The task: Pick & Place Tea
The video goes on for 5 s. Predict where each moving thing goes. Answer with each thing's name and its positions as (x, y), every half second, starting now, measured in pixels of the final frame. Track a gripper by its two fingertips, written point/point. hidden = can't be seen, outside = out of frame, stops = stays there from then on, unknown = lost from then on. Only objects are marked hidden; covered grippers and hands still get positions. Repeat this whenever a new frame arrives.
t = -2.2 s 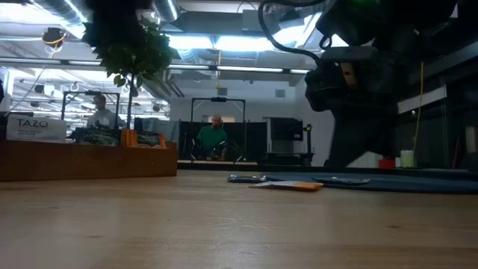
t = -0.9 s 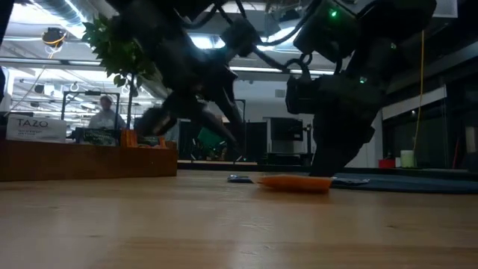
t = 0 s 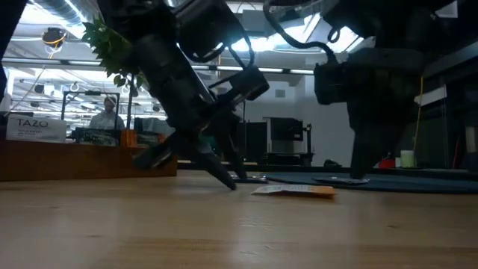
white and orange tea packet: (294, 191) (287, 188) (281, 185) (273, 181) (258, 172) (216, 146) (132, 96) (63, 59) (53, 72) (45, 90) (43, 115)
robot's left gripper: (234, 187)/(243, 181) (239, 192)/(254, 181) (238, 193)/(256, 181) (253, 198)/(265, 190) (253, 189)/(254, 189) (218, 129)/(218, 129) (138, 72)/(138, 72) (18, 50)/(18, 49) (6, 57)/(6, 57) (47, 72)/(47, 72) (35, 101)/(36, 101)
robot's right gripper: (354, 178)/(354, 178) (339, 204)/(339, 204) (311, 193)/(311, 194) (307, 191)/(307, 192) (308, 191)/(308, 192) (316, 193)/(316, 193) (319, 193)/(320, 194) (323, 194)/(323, 195) stops

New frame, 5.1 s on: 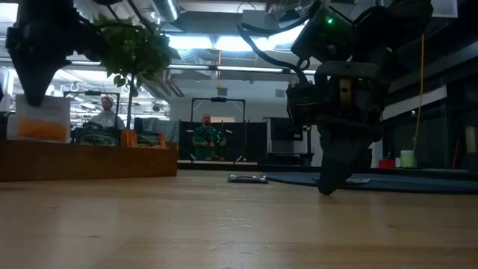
white and orange tea packet: (43, 120) (41, 128) (39, 137) (38, 144) (36, 147) stops
dark green foil tea packet: (247, 179) (247, 179) (247, 179) (247, 179) (247, 179) (247, 179) (247, 179) (249, 173) (248, 177) (247, 181) (256, 185)
robot's left gripper: (33, 104)/(33, 104) (29, 122)/(29, 122) (29, 123)/(30, 124) (46, 112)/(49, 113) (108, 85)/(114, 83) (181, 78)/(187, 73) (176, 49)/(179, 40) (171, 26)/(174, 17) (174, 29)/(176, 20) (175, 29)/(177, 20) (179, 33)/(181, 25)
robot's right gripper: (324, 195)/(324, 196) (324, 195)/(324, 196) (324, 195)/(324, 196) (324, 195)/(324, 196) (323, 195)/(323, 196) (292, 142)/(292, 143) (255, 151)/(255, 151) (244, 178)/(244, 178) (284, 200)/(284, 200) (247, 146)/(247, 146) (243, 184)/(244, 184)

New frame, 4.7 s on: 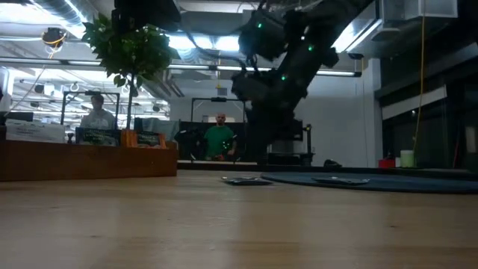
dark green foil tea packet: (247, 181) (262, 187) (277, 193) (291, 200) (291, 200) (291, 200) (291, 200) (291, 200) (277, 200) (258, 196) (247, 196)
robot's left gripper: (176, 30)/(178, 22) (180, 34)/(182, 27) (179, 34)/(181, 26) (176, 71)/(180, 63) (210, 168)/(221, 158) (199, 189)/(213, 181) (239, 187)/(252, 177) (233, 195)/(246, 186) (232, 196)/(245, 187) (231, 197)/(244, 188) (226, 199)/(226, 199)
robot's right gripper: (242, 158)/(243, 159) (246, 187)/(246, 188) (258, 141)/(257, 143) (312, 99)/(312, 101) (333, 115)/(333, 116) (340, 146)/(340, 148) (340, 165)/(340, 166) (339, 166)/(339, 167) (336, 203)/(336, 204) (298, 207)/(298, 208) (305, 213)/(305, 214)

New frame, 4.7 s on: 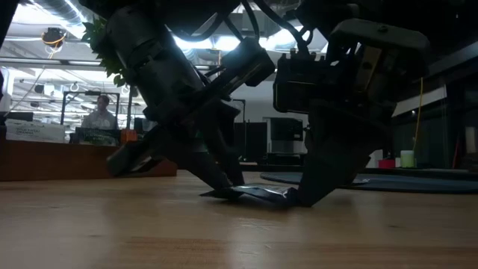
dark green foil tea packet: (251, 194) (245, 197) (188, 177) (120, 147) (59, 102) (56, 86) (89, 97) (102, 111) (101, 122) (103, 131) (100, 139)
robot's left gripper: (230, 197)/(237, 192) (222, 197)/(222, 197) (185, 172)/(185, 172) (122, 119)/(122, 118) (68, 79)/(68, 79) (63, 67)/(63, 67) (97, 81)/(97, 81) (111, 93)/(111, 93) (110, 109)/(110, 109) (113, 111)/(113, 111) (113, 112)/(114, 112)
robot's right gripper: (300, 209)/(300, 210) (312, 215)/(312, 216) (356, 210)/(356, 211) (378, 204)/(377, 205) (377, 203)/(377, 204) (375, 203)/(375, 203) (371, 201)/(371, 202) stops

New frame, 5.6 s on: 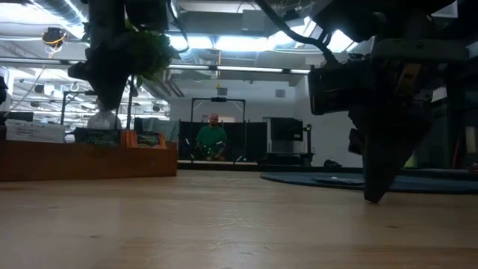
white and orange tea packet: hidden hidden hidden hidden hidden hidden (383, 183) (375, 181) (361, 177) (349, 174) (346, 182)
robot's left gripper: (110, 110)/(115, 108) (171, 66)/(176, 59) (251, 72)/(256, 61) (277, 104)/(282, 92) (252, 141)/(259, 131) (235, 151)/(241, 142) (297, 127)/(309, 108) (308, 160)/(327, 131) (310, 164)/(328, 136) (323, 159)/(329, 151) (316, 169)/(316, 169)
robot's right gripper: (375, 203)/(375, 203) (420, 173)/(419, 174) outside outside outside (469, 227)/(470, 228) (418, 217)/(419, 218) (414, 216)/(415, 217) (392, 210)/(393, 211) (385, 208)/(386, 208) (385, 207)/(386, 208)

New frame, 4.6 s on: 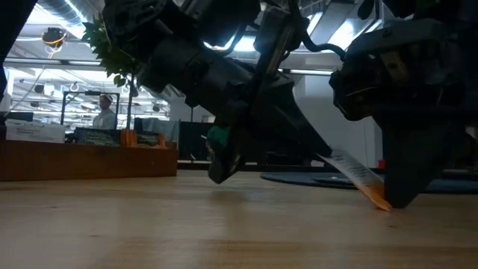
white and orange tea packet: (352, 176) (345, 184) (288, 164) (221, 98) (159, 67) (113, 67) (115, 72) (101, 71) (55, 76) (46, 96) (39, 117)
robot's left gripper: (326, 155)/(327, 153) (311, 173)/(312, 173) (253, 148)/(253, 148) (200, 69)/(200, 69) (113, 58)/(113, 57) (95, 48)/(95, 47) (103, 55)/(103, 55) (91, 51)/(91, 51) (33, 52)/(33, 52) (26, 70)/(27, 70) (21, 97)/(21, 97)
robot's right gripper: (385, 208)/(385, 208) (389, 206)/(391, 208) (457, 178)/(464, 189) outside (419, 202)/(416, 202) (394, 197)/(391, 198) (347, 175)/(346, 179) (344, 173)/(343, 177) (342, 176)/(342, 179) (340, 176)/(339, 179) (337, 176)/(337, 179)

